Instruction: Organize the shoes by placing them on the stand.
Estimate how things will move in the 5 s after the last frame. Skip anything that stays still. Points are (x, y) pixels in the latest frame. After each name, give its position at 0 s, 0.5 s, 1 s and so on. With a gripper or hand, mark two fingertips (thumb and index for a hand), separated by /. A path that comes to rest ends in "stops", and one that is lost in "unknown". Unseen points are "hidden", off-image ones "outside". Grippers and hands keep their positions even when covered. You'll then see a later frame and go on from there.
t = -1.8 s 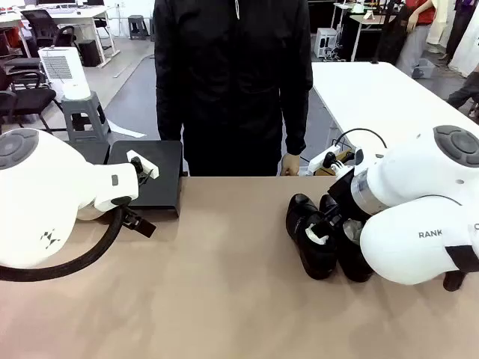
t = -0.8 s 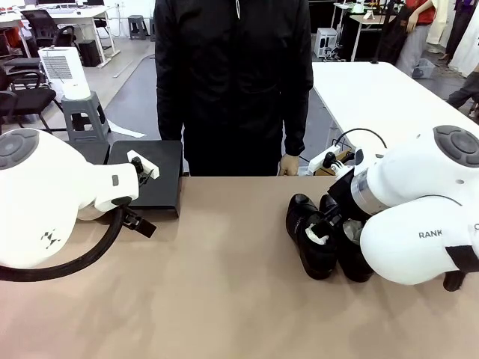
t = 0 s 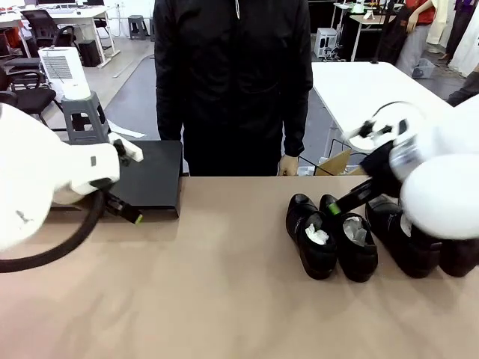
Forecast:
black leather shoe: (311, 236) (311, 236) (311, 236) (311, 236) (311, 236) (306, 230) (285, 154) (272, 122) (261, 106) (254, 95) (260, 97)
brown wooden shoe brush: hidden hidden hidden hidden hidden hidden hidden hidden hidden (237, 82) (250, 89)
hand on the left: outside outside outside outside outside outside outside outside outside (231, 71)/(243, 70) (245, 78)/(259, 74)
hand on the right: (280, 175)/(287, 181) (279, 175)/(287, 181) (281, 182)/(294, 187) (285, 201)/(311, 203) (290, 220)/(327, 218) (288, 218)/(328, 214) (275, 137)/(275, 160) (266, 104)/(261, 133) (263, 88)/(259, 119) (272, 76)/(255, 111) (280, 78)/(267, 114)
robot's left gripper: (135, 218)/(107, 201) (88, 187)/(65, 177) (62, 181)/(46, 179) (64, 184)/(49, 184) stops
robot's right gripper: (365, 191)/(339, 205) (435, 180)/(414, 184) (465, 180)/(450, 177) (466, 183)/(453, 178) (471, 185)/(457, 180) (471, 185)/(457, 180) (471, 185)/(456, 181) (451, 193)/(422, 201) (455, 210)/(423, 219) (450, 208)/(429, 213) (450, 230)/(428, 235)

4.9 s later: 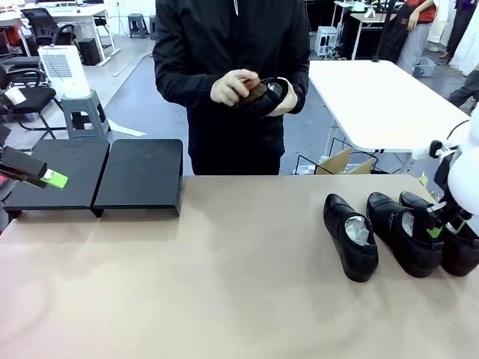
black leather shoe: (260, 98) (262, 93) (265, 89) (267, 86) (266, 85) (265, 86) (260, 91) (255, 96) (254, 110) (253, 112) (254, 117)
black leather shoe: (403, 235) (403, 235) (403, 235) (403, 235) (403, 235) (403, 235) (403, 235) (403, 235) (407, 223) (423, 194) (420, 192)
brown wooden shoe brush: (249, 91) (254, 81) (261, 72) (258, 68) (255, 67) (259, 65) (255, 69) (249, 74) (251, 96) (246, 103) (249, 99)
hand on the left: (244, 80)/(257, 76) (249, 70)/(264, 66) (257, 61)/(272, 58) (253, 58)/(268, 53) (250, 57)/(265, 52) (252, 57)/(267, 52) (249, 59)/(264, 57) (245, 62)/(260, 64) (251, 81)/(266, 90) (243, 87)/(258, 97) (246, 83)/(261, 92)
hand on the right: (278, 78)/(267, 115) (288, 80)/(266, 110) (294, 82)/(266, 106) (297, 84)/(265, 102) (295, 83)/(265, 102) (291, 81)/(264, 106) (283, 84)/(267, 107) (274, 89)/(271, 108) (271, 91)/(271, 114) (270, 93)/(272, 116) (267, 96)/(274, 119)
robot's right gripper: (453, 227)/(431, 232) (443, 233)/(422, 238) (433, 235)/(412, 237) (434, 237)/(413, 239) (436, 232)/(414, 233) (438, 231)/(416, 233) (434, 237)/(416, 239) (427, 239)/(425, 239) (428, 232)/(427, 232) (455, 189)/(454, 189) (447, 201)/(445, 201)

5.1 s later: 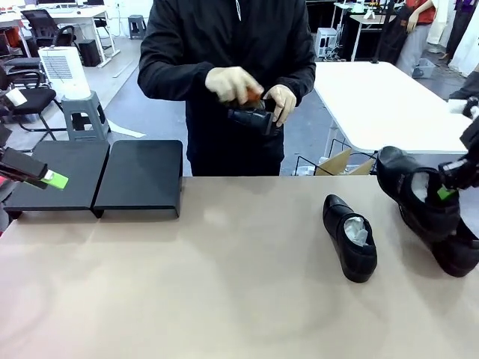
black leather shoe: (254, 118) (254, 112) (255, 105) (265, 97) (268, 99) (269, 100) (273, 96) (277, 90) (278, 92) (284, 93) (290, 97)
black leather shoe: (418, 194) (411, 191) (403, 188) (343, 242) (285, 276) (258, 285) (249, 291) (248, 295) stops
brown wooden shoe brush: (250, 98) (246, 96) (242, 93) (250, 79) (258, 79) (261, 78) (263, 72) (265, 65) (268, 64) (267, 69) (263, 73)
hand on the left: (248, 82)/(262, 91) (244, 82)/(258, 91) (240, 81)/(253, 90) (241, 71)/(255, 71) (249, 70)/(264, 68) (254, 67)/(269, 66) (257, 62)/(272, 59) (260, 55)/(275, 51) (264, 54)/(279, 49) (263, 59)/(278, 56) (261, 63)/(275, 61)
hand on the right: (266, 96)/(275, 120) (267, 94)/(271, 121) (268, 92)/(267, 123) (283, 84)/(272, 114) (289, 82)/(278, 111) (293, 83)/(283, 108) (289, 81)/(273, 100) (280, 76)/(252, 88) (280, 77)/(249, 91) (284, 81)/(255, 99) (286, 86)/(260, 107)
robot's right gripper: (444, 195)/(442, 195) (437, 180)/(436, 180) (437, 185)/(435, 185) (372, 246)/(370, 245) (307, 287)/(305, 287) (275, 292)/(273, 292) (263, 302)/(261, 302) (270, 303)/(261, 302) (288, 297)/(258, 293) (304, 297)/(259, 291) (302, 295)/(257, 289)

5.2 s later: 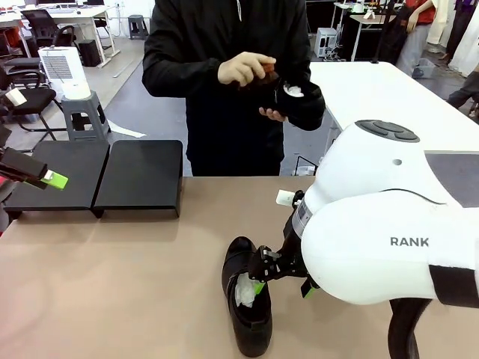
black leather shoe: (292, 100) (287, 97) (277, 94) (280, 100) (289, 100) (294, 98) (297, 93) (303, 86) (304, 95) (298, 102) (287, 108)
brown wooden shoe brush: (262, 74) (266, 72) (269, 76) (272, 82) (269, 82) (268, 87) (267, 95) (261, 80) (265, 84) hidden hidden
hand on the left: (260, 64)/(275, 61) (263, 63)/(279, 61) (269, 64)/(284, 65) (272, 70)/(288, 72) (269, 70)/(284, 71) (266, 75)/(278, 76) (263, 83)/(271, 85) (260, 69)/(265, 81) (263, 76)/(274, 77) (245, 87)/(256, 87) (216, 100)/(221, 105)
hand on the right: (287, 87)/(260, 109) (289, 90)/(260, 111) (290, 93)/(264, 113) (285, 85)/(269, 117) (280, 85)/(276, 118) (282, 84)/(277, 119) (288, 83)/(275, 119) (296, 78)/(282, 114) (298, 84)/(287, 119) (292, 90)/(281, 122) (280, 96)/(269, 122)
robot's left gripper: (64, 185)/(48, 184) (64, 185)/(48, 184) (64, 185)/(48, 184) (83, 213)/(63, 217) (94, 224)/(70, 228) (177, 262)/(135, 263) (187, 285)/(141, 285) (227, 319)/(175, 319) (244, 307)/(195, 310) (247, 301)/(200, 307) (266, 291)/(219, 296)
robot's right gripper: (302, 295)/(258, 289) (371, 238)/(326, 234) (375, 240)/(330, 237) (461, 229)/(415, 220) stops

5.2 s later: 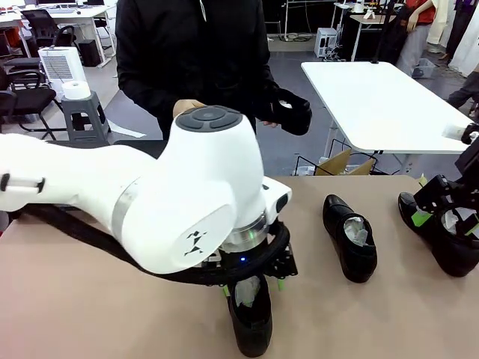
black leather shoe: (283, 110) (292, 161) (301, 213) (306, 235) (308, 239) stops
black leather shoe: (350, 238) (350, 238) (350, 238) (350, 238) (350, 238) (350, 238) (350, 238) (350, 238) (354, 220) (359, 198) (346, 166)
black leather shoe: (248, 296) (248, 296) (248, 296) (249, 296) (251, 296) (230, 287) (204, 276) (177, 264) (160, 250) (145, 235) (135, 213)
hand on the left: (204, 105)/(207, 113) (210, 110)/(210, 120) (215, 114)/(213, 127) (220, 116)/(217, 130) (222, 117)/(219, 131) (221, 116)/(219, 129) (218, 115)/(217, 128) (215, 113)/(216, 126) (217, 114)/(217, 127) (220, 115)/(218, 130) (224, 115)/(222, 131)
hand on the right: (275, 99)/(263, 123) (282, 145)/(288, 162) (289, 192)/(313, 201) (292, 211)/(324, 217) (293, 211)/(326, 218) (293, 197)/(319, 202) (293, 179)/(311, 183) (293, 161)/(302, 163) (309, 159)/(319, 162) (329, 161)/(343, 165) (335, 153)/(343, 159)
robot's left gripper: (278, 286)/(230, 290) (304, 296)/(255, 298) (304, 312)/(258, 313) (293, 319)/(270, 320) (279, 320)/(276, 321) (278, 318)/(275, 319) (273, 314)/(270, 314) (212, 290)/(210, 290) (172, 287)/(170, 287) (174, 287)/(171, 286) (139, 245)/(136, 244)
robot's right gripper: (463, 231)/(417, 221) (463, 231)/(417, 221) (463, 231)/(417, 221) (463, 231)/(417, 221) (463, 231)/(417, 221) (476, 231)/(429, 219) outside/(478, 220) outside/(478, 220) outside/(478, 219) outside outside

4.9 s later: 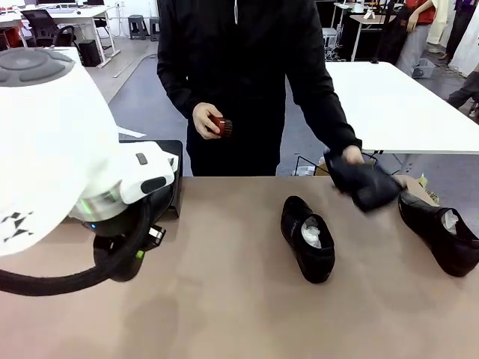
black leather shoe: (363, 181) (278, 108) (257, 98) (254, 93) (258, 93) (262, 93) (266, 93) (266, 86) (273, 80) (278, 77) (279, 71)
black leather shoe: (133, 223) (144, 176) (132, 170) (121, 172) stops
brown wooden shoe brush: (220, 126) (228, 121) (212, 119) (211, 102) (228, 90) (245, 78) (263, 66) (253, 72) (257, 64) (262, 65) (257, 65)
hand on the left: (222, 116)/(219, 132) (228, 111)/(231, 128) (211, 109)/(214, 125) (210, 91)/(212, 105) (225, 80)/(231, 89) (241, 69)/(251, 73) (257, 58)/(270, 56) (247, 60)/(257, 64) (252, 53)/(256, 62) (256, 55)/(263, 60) (251, 55)/(257, 62)
hand on the right: (345, 163)/(362, 168) (293, 114)/(264, 124) (275, 96)/(253, 118) (276, 87)/(250, 111) (281, 86)/(256, 112) (286, 85)/(261, 113) (291, 84)/(267, 114) (285, 80)/(261, 108) (286, 89)/(256, 103) (291, 88)/(259, 92) (292, 81)/(263, 87)
robot's left gripper: (142, 253)/(139, 252) (142, 201)/(140, 200) (139, 190)/(137, 189) (128, 190)/(126, 190) (119, 172)/(117, 172) (128, 177)/(126, 177) (129, 181)/(126, 181) (136, 178)/(117, 176) (143, 175)/(108, 172) (143, 176)/(109, 173) (154, 160)/(117, 158)

